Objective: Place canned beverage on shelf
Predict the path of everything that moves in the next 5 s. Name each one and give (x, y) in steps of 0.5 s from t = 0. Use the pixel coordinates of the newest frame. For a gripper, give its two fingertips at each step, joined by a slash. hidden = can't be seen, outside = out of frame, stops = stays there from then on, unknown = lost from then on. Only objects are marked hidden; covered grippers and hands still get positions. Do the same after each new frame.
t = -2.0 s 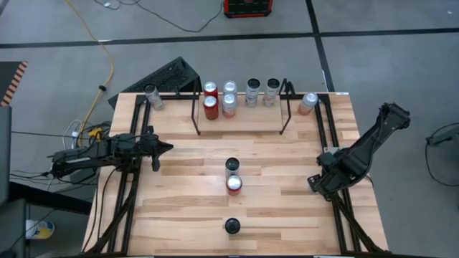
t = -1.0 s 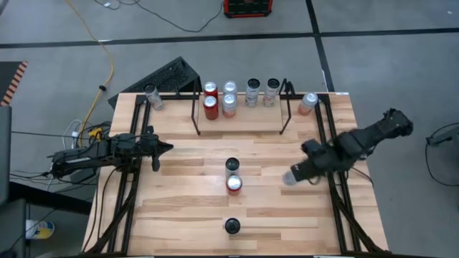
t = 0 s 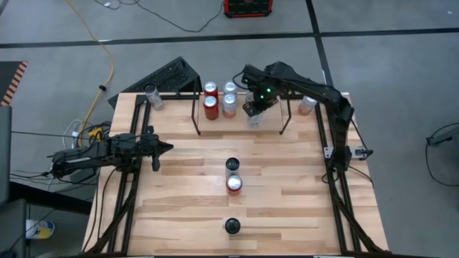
silver can with black lid: (255, 118) (257, 113) (254, 114) (253, 114) (253, 113) (246, 111) (252, 114) stops
robot's right gripper: (256, 114)/(265, 109) (257, 111)/(267, 106) (254, 111)/(263, 105) (253, 111)/(262, 105) (253, 111)/(262, 105) (246, 108)/(254, 102) (252, 113)/(262, 108) (250, 114)/(263, 106) (252, 112)/(263, 100) (254, 117)/(254, 100) (257, 119)/(255, 103)

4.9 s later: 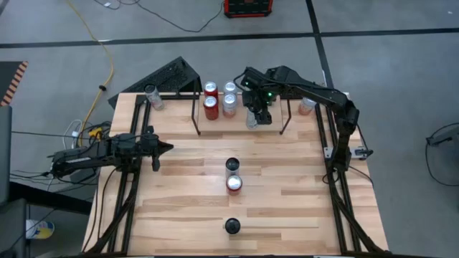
silver can with black lid: (252, 118) (252, 118) (252, 118) (252, 117) (250, 116) (251, 115) (256, 112) (259, 113) (263, 114) (260, 113) (259, 110)
robot's right gripper: (256, 118)/(255, 102) (254, 116)/(253, 101) (254, 116)/(255, 103) (252, 114)/(255, 104) (249, 110)/(258, 104) (251, 108)/(260, 104) (259, 107)/(268, 102) (257, 105)/(266, 100) (261, 107)/(270, 102) (258, 105)/(267, 100) (258, 109)/(260, 99)

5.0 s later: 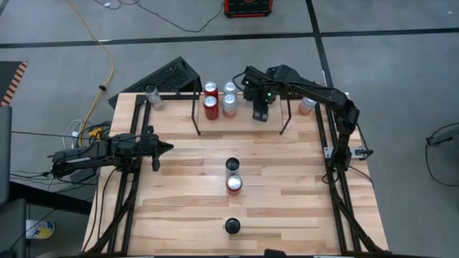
silver can with black lid: (259, 110) (256, 114) (254, 118) (252, 119) (252, 117) (253, 117) stops
robot's right gripper: (258, 109)/(260, 99) (256, 114)/(253, 103) (253, 116)/(253, 107) (254, 114)/(255, 104) (254, 115)/(255, 103) (255, 116)/(257, 101) (254, 109)/(263, 94) (249, 110)/(264, 102) (246, 116)/(261, 108) (251, 115)/(261, 109) (255, 114)/(260, 106)

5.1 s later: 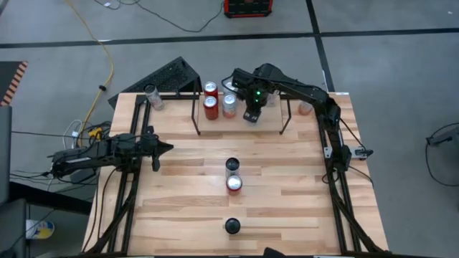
robot's right gripper: (256, 114)/(260, 105) (258, 113)/(260, 103) (260, 112)/(259, 101) (260, 110)/(256, 100) (260, 109)/(254, 99) (256, 106)/(251, 96) (258, 111)/(253, 101) (261, 115)/(256, 106) (255, 116)/(251, 105) stops

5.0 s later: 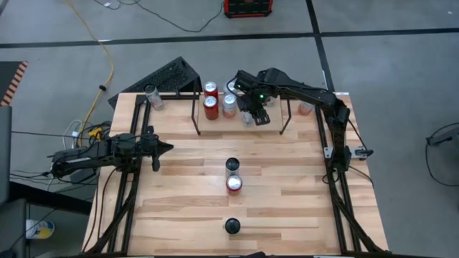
robot's right gripper: (254, 116)/(251, 105) (253, 116)/(250, 100) (252, 116)/(257, 99) (244, 109)/(259, 100) (244, 110)/(259, 102) (244, 109)/(258, 103) (247, 109)/(256, 104) (252, 109)/(258, 100) stops

